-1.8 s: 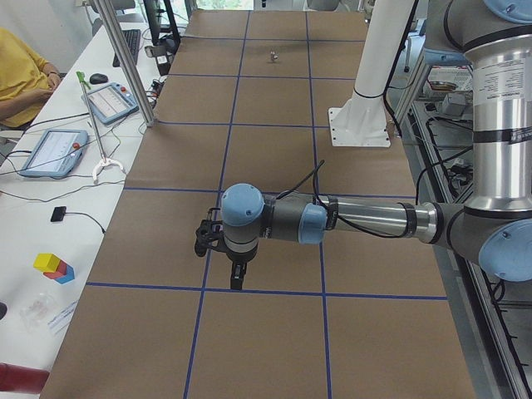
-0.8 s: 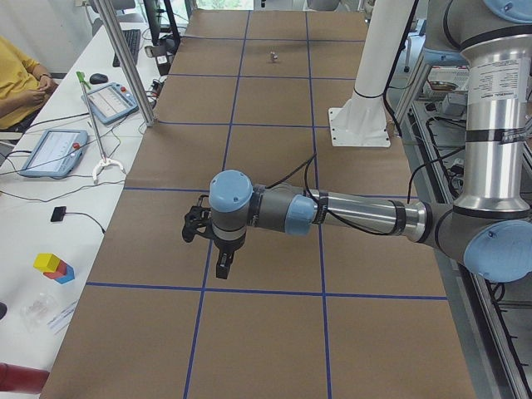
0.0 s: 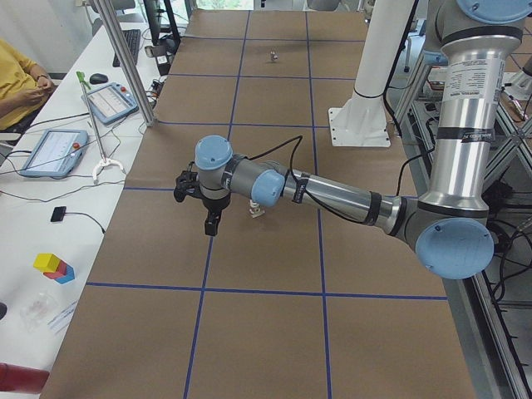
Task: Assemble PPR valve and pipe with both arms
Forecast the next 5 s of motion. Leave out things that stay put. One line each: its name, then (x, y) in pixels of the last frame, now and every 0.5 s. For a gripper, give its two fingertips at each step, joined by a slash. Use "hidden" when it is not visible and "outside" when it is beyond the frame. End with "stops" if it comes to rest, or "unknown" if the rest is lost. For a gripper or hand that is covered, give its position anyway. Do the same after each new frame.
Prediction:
robot's left gripper: (213, 234)/(221, 209) (220, 217)/(228, 194) (231, 203)/(238, 181) (237, 204)/(243, 184) (246, 204)/(251, 184) (252, 210)/(258, 189) (255, 212)/(261, 190) (254, 206)/(258, 185) (253, 203)/(257, 182) (255, 201)/(259, 180) (260, 194)/(264, 173)

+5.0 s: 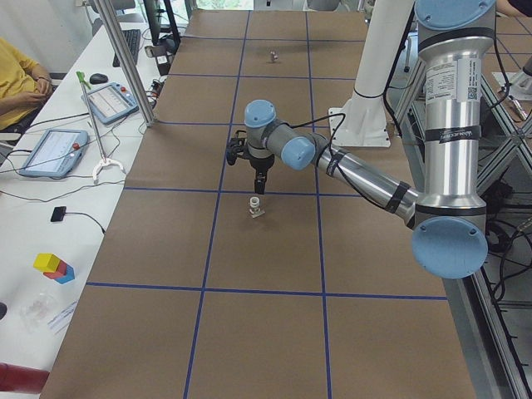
white PPR valve: (256, 208) (256, 208) (256, 208) (256, 208) (256, 208) (256, 208) (256, 208) (256, 208) (256, 201) (256, 177) (257, 153)
robot's left gripper: (260, 194)/(265, 172) (245, 199)/(250, 179) (246, 206)/(250, 188) (249, 210)/(254, 192) (252, 213)/(256, 195) (252, 215)/(257, 197) (253, 214)/(257, 197) (254, 214)/(257, 199) (255, 211)/(257, 202) (256, 197)/(258, 188) (256, 157)/(257, 149)

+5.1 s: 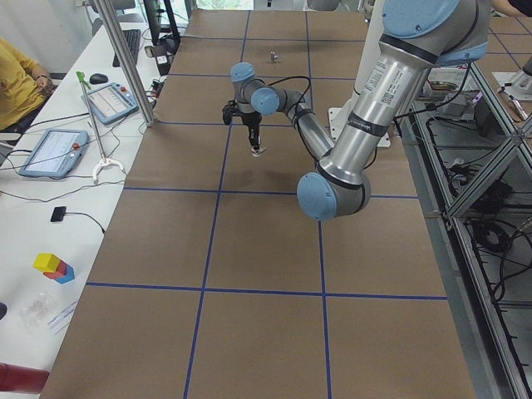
white PPR valve: (257, 148) (256, 136) (256, 124) (256, 118) stops
robot's left gripper: (257, 149)/(257, 142) (257, 128)/(257, 122) (256, 118)/(255, 112) (257, 119)/(256, 113) (258, 119)/(257, 113) (259, 119)/(258, 113) (259, 119)/(258, 113) (258, 117)/(257, 105) (256, 114)/(255, 99) (251, 130)/(256, 114) (241, 145)/(250, 129)
robot's right gripper: (269, 6)/(267, 0) (269, 7)/(268, 0) (269, 7)/(268, 0) (269, 7)/(267, 0) (269, 7)/(267, 0) (269, 7)/(267, 0) (269, 7)/(267, 0) (269, 7)/(267, 0) (266, 8)/(266, 2) (263, 21)/(263, 15) (266, 47)/(266, 40)

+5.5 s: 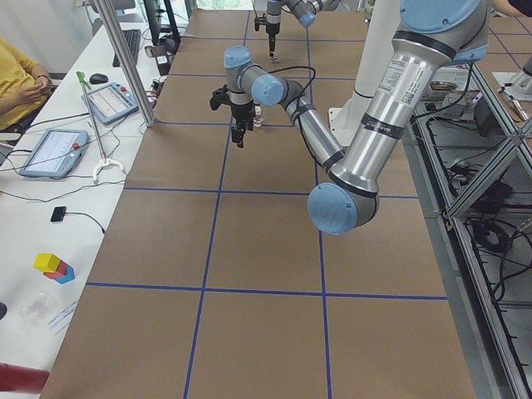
small metal pipe fitting: (274, 57) (274, 57) (274, 57) (274, 57) (274, 57) (273, 57) (272, 56) (265, 57) (259, 63) (257, 78) (256, 93)
robot's left gripper: (241, 147)/(250, 132) (241, 147)/(250, 132) (241, 148)/(251, 133) (241, 149)/(251, 133) (241, 149)/(251, 133) (242, 148)/(251, 132) (236, 154)/(246, 139) (215, 190)/(231, 173) (202, 254)/(221, 229) (213, 300)/(231, 270) (216, 305)/(232, 275)
robot's right gripper: (270, 56)/(270, 47) (270, 57)/(270, 50) (271, 57)/(271, 50) (272, 57)/(272, 51) (272, 57)/(272, 52) (272, 56)/(272, 53) (271, 55)/(270, 52) (261, 54)/(262, 51) (256, 60)/(258, 57) (254, 76)/(256, 73) (250, 92)/(253, 89)

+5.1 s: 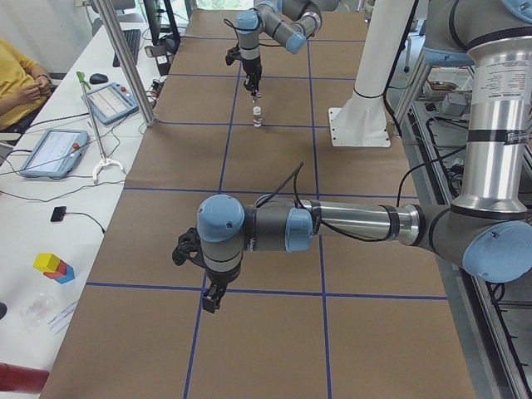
robot's left gripper: (216, 306)/(233, 275) (217, 306)/(233, 276) (217, 306)/(233, 275) (217, 306)/(233, 275) (217, 306)/(232, 275) (217, 305)/(232, 275) (216, 305)/(232, 275) (216, 305)/(232, 275) (219, 309)/(234, 278) (226, 309)/(232, 276) (223, 302)/(229, 269)
robot's right gripper: (251, 94)/(253, 91) (254, 99)/(256, 95) (253, 101)/(255, 98) (252, 101)/(255, 98) (254, 102)/(256, 99) (254, 103)/(256, 99) (254, 103)/(256, 99) (253, 104)/(257, 97) (245, 97)/(252, 86) (226, 65)/(233, 56) (230, 36)/(232, 27)

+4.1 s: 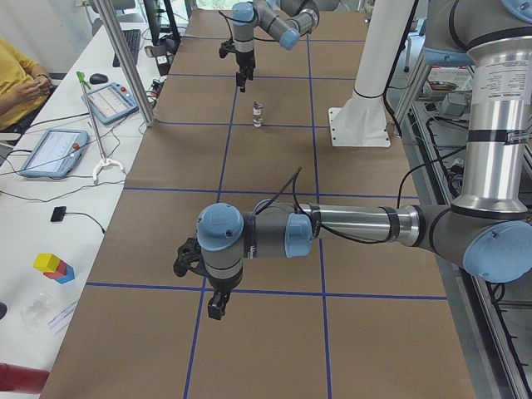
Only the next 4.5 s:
robot's left gripper: (221, 312)/(234, 280) (226, 306)/(231, 273) (222, 302)/(228, 268) (223, 302)/(230, 269) (226, 300)/(233, 267) (237, 299)/(243, 267) (246, 306)/(251, 273) (251, 310)/(255, 277) stops
robot's right gripper: (240, 90)/(248, 79) (225, 57)/(230, 47) (234, 30)/(235, 21) (253, 10)/(252, 2) (268, 8)/(266, 1) (274, 8)/(272, 1) stops

